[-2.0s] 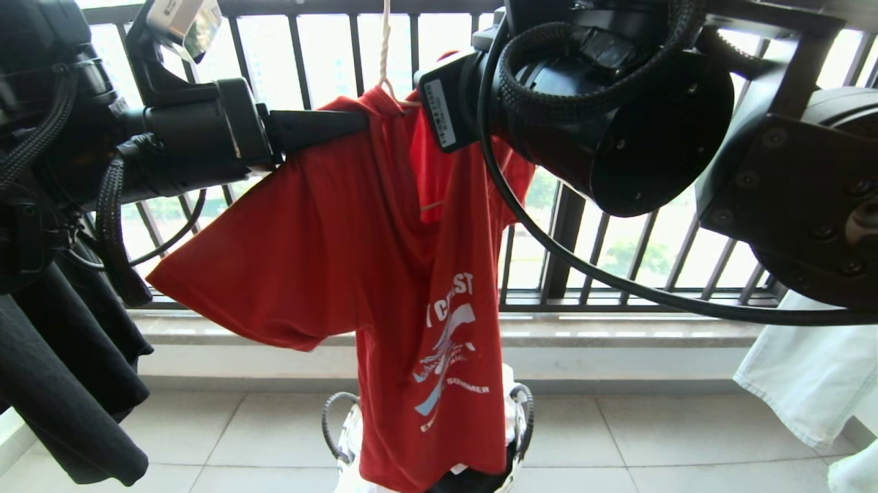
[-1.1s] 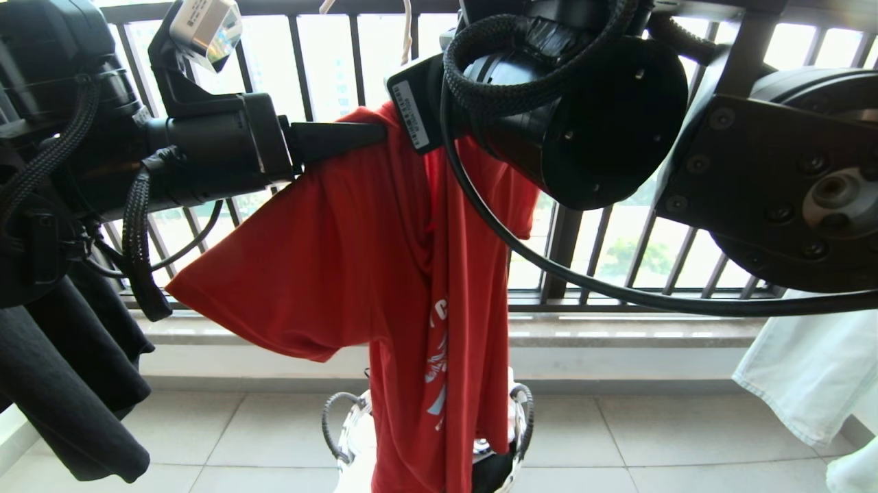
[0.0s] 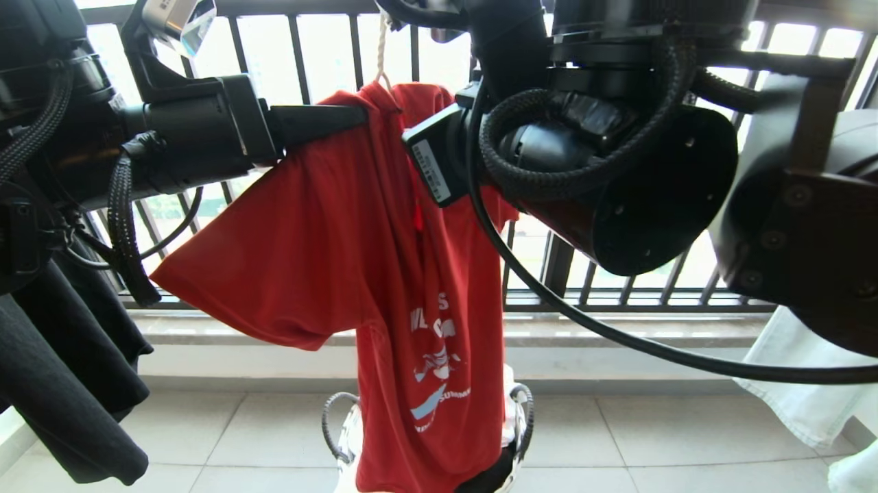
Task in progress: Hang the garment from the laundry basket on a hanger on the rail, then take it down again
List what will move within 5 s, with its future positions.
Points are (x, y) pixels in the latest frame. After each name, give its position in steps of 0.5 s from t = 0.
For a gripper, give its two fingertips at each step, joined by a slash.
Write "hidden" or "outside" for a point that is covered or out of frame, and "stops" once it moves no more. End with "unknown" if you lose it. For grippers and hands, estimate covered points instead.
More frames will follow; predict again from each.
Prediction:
red printed T-shirt: (377, 267) (362, 254) (344, 254) (325, 239) (314, 231) stops
white wire hanger: (376, 148) (371, 145) (351, 135) (328, 116) (317, 103) stops
robot's left gripper: (360, 114)/(361, 112) (355, 109)/(356, 107) (326, 98)/(326, 94) (304, 75)/(303, 70) (292, 64)/(290, 59) stops
robot's right gripper: (411, 133)/(485, 91) (486, 152)/(529, 126) (587, 177)/(589, 176) (547, 214)/(548, 213) (511, 191)/(512, 191) (493, 190)/(494, 190) (481, 185)/(481, 185) (492, 235)/(492, 234) (507, 264)/(508, 259) (497, 250)/(511, 214) (495, 216)/(517, 177)

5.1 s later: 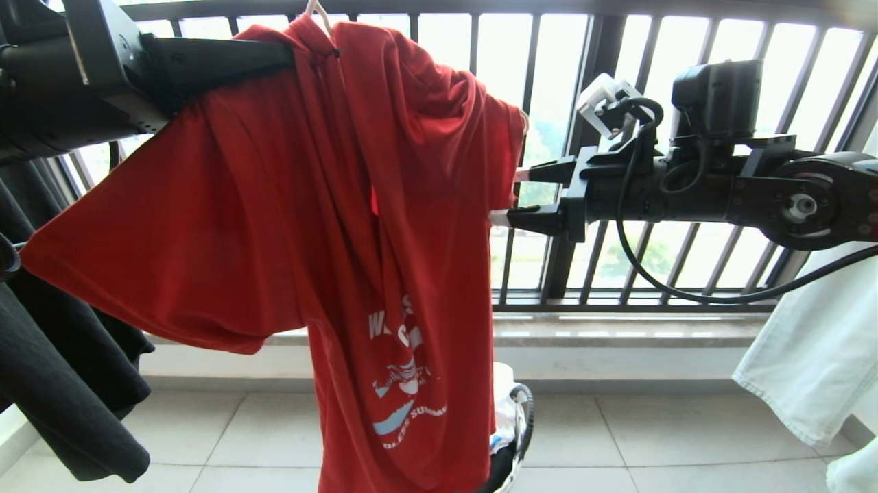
red printed T-shirt: (313, 233) (310, 230) (314, 230) (315, 230) (311, 229) (304, 228) (310, 239) (321, 258) (333, 276) (329, 282) (328, 303)
white wire hanger: (313, 100) (313, 100) (313, 100) (305, 96) (298, 92) (296, 91) (298, 102) (303, 120) (309, 138) (302, 141) (306, 168)
robot's left gripper: (288, 61)/(287, 56) (289, 61)/(287, 56) (289, 61)/(288, 56) (284, 58)/(282, 53) (278, 56)/(277, 51) (277, 55)/(275, 49) (278, 62)/(276, 56) (282, 86)/(277, 81) (280, 94)/(275, 89) (262, 92)/(255, 86) (255, 97)/(249, 93)
robot's right gripper: (494, 212)/(518, 172) (481, 189)/(499, 162) (496, 173)/(496, 172) (521, 193)/(522, 192) (527, 199)/(533, 192) (530, 216)/(551, 188) (566, 147)/(566, 146) (525, 129)/(545, 104) (450, 166)/(489, 100) (394, 231)/(430, 144) (377, 243)/(394, 196)

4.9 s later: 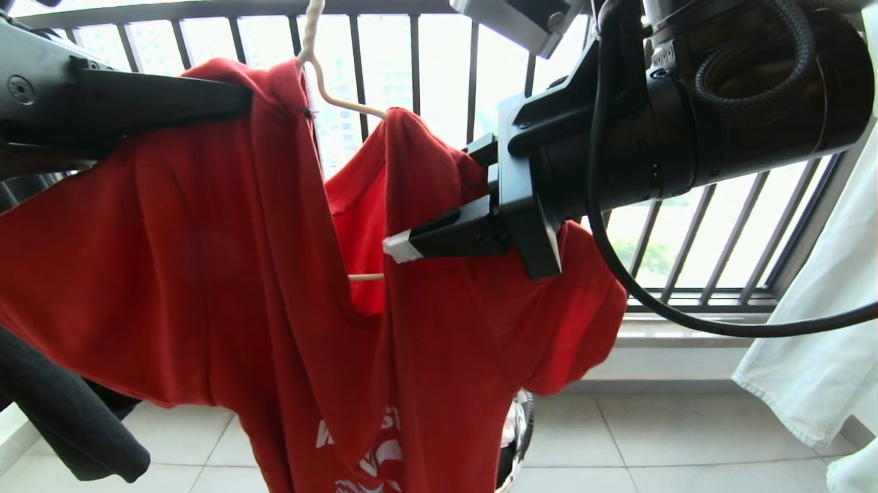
red printed T-shirt: (327, 301) (337, 317) (342, 318) (396, 329) (439, 323) (500, 312) (610, 327) (684, 329) (728, 341) (737, 347) (740, 352)
white wire hanger: (305, 164) (315, 190) (320, 180) (354, 185) (390, 178) (457, 160) (577, 164) (674, 167) (743, 186) (756, 195) (761, 201)
robot's left gripper: (255, 97)/(248, 93) (254, 96)/(248, 93) (255, 97)/(247, 92) (267, 105)/(209, 71) (247, 94)/(195, 63) (219, 56)/(216, 53) (222, 45)/(220, 43) (227, 36)/(226, 34) (216, 23)/(215, 20) (214, 21)/(212, 18) (215, 8)/(212, 5)
robot's right gripper: (379, 244)/(398, 192) (382, 223)/(385, 217) (384, 207)/(387, 200) (404, 195)/(407, 189) (430, 181)/(433, 176) (473, 140)/(477, 137) (583, 149)/(588, 147) (691, 159)/(697, 157) (774, 191)/(780, 189) (801, 201)/(808, 199) (802, 211)/(809, 209)

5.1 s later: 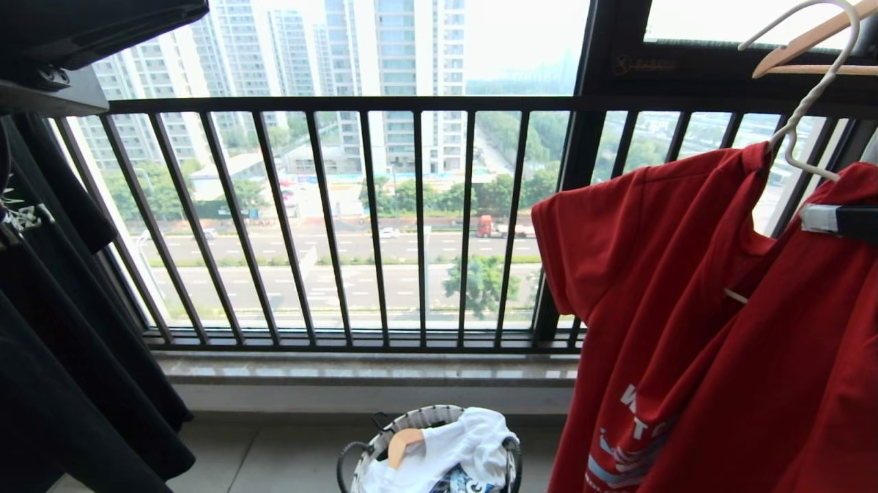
red printed T-shirt: (741, 353) (741, 358) (738, 365) (727, 367) (705, 360) (683, 353) (659, 344) (631, 331) (604, 318) (592, 315) (586, 315)
white wire hanger: (763, 203) (762, 212) (756, 223) (738, 227) (707, 218) (675, 208) (642, 194) (608, 172) (574, 151) (561, 151) (555, 160)
robot's left gripper: outside outside outside outside outside outside (109, 58)/(102, 53) (90, 27)/(82, 22) outside outside outside
robot's right gripper: (802, 213)/(809, 210) (801, 221)/(807, 218) (794, 239)/(800, 236) (781, 245)/(787, 242) (774, 247)/(780, 244) (709, 227)/(715, 225) (664, 198)/(670, 195) (605, 126)/(613, 124) (574, 134)/(582, 131) (555, 142)/(562, 140) (539, 154)/(556, 147)

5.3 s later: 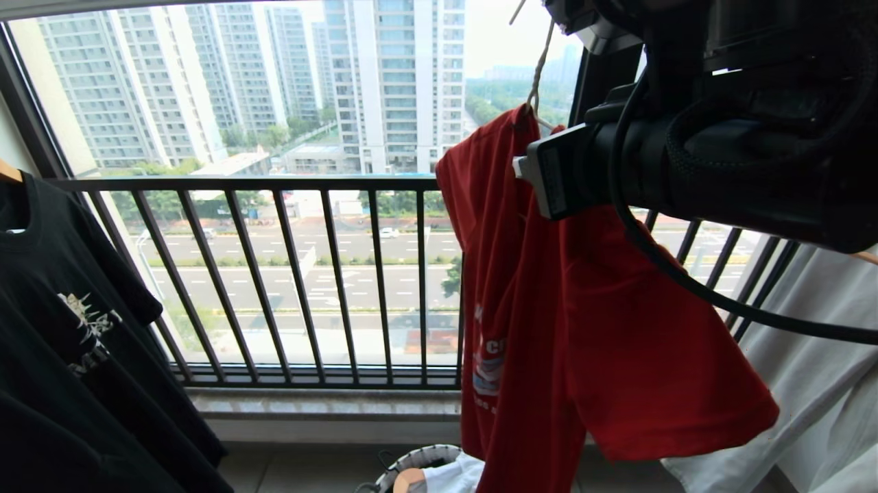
red printed T-shirt: (583, 315) (559, 319) (574, 313) (581, 305) (566, 306) (556, 309) (557, 312) (563, 310) (573, 307) (550, 305) (540, 302)
white wire hanger: (551, 164) (546, 172) (553, 165) (559, 159) (549, 162) (541, 164) (543, 164) (551, 162) (557, 161) (536, 158) (526, 156)
robot's right gripper: (522, 162)/(573, 144) (539, 214)/(618, 181) (598, 299)/(686, 252) (658, 376)/(741, 312) (679, 380)/(711, 348) (681, 372)/(683, 370) (685, 415)/(686, 414) (687, 425)/(690, 421) (711, 395)/(757, 348) (847, 266)/outside (819, 187)/(821, 186)

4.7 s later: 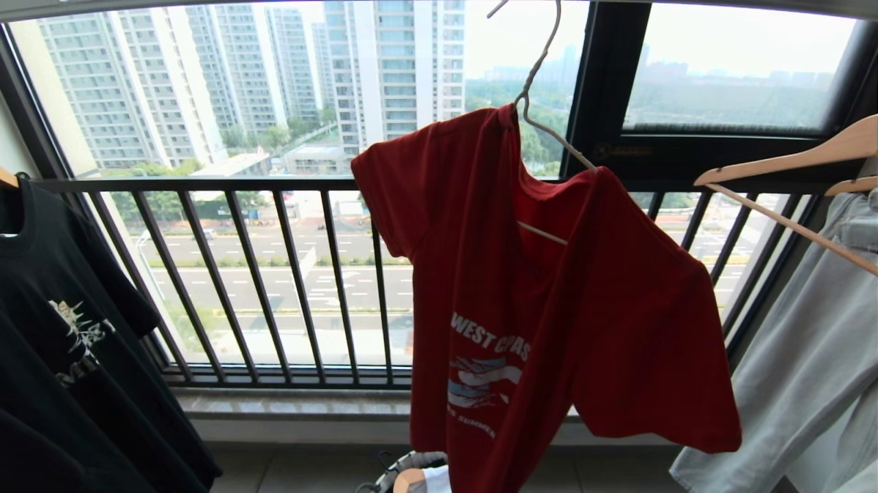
red printed T-shirt: (539, 304) (552, 303) (562, 305) (566, 307) (573, 310) (559, 305) (543, 299) (545, 301) (556, 307) (564, 312) (573, 318)
white wire hanger: (527, 156) (535, 156) (542, 158) (547, 160) (553, 162) (540, 158) (527, 154) (532, 154) (544, 158) (549, 159) (553, 162)
robot's left gripper: outside outside outside outside outside outside outside (204, 99)/(205, 96) (276, 180)/(279, 179) (295, 199)/(298, 199) (311, 216)/(314, 216)
robot's right gripper: (835, 223)/(865, 199) (785, 178)/(796, 171) (681, 193)/(742, 151) (651, 200)/(730, 146) (633, 203)/(718, 146) (613, 207)/(692, 150) (594, 211)/(672, 156) (589, 215)/(665, 160) (590, 213)/(665, 159) (612, 229)/(668, 176) (599, 246)/(643, 194)

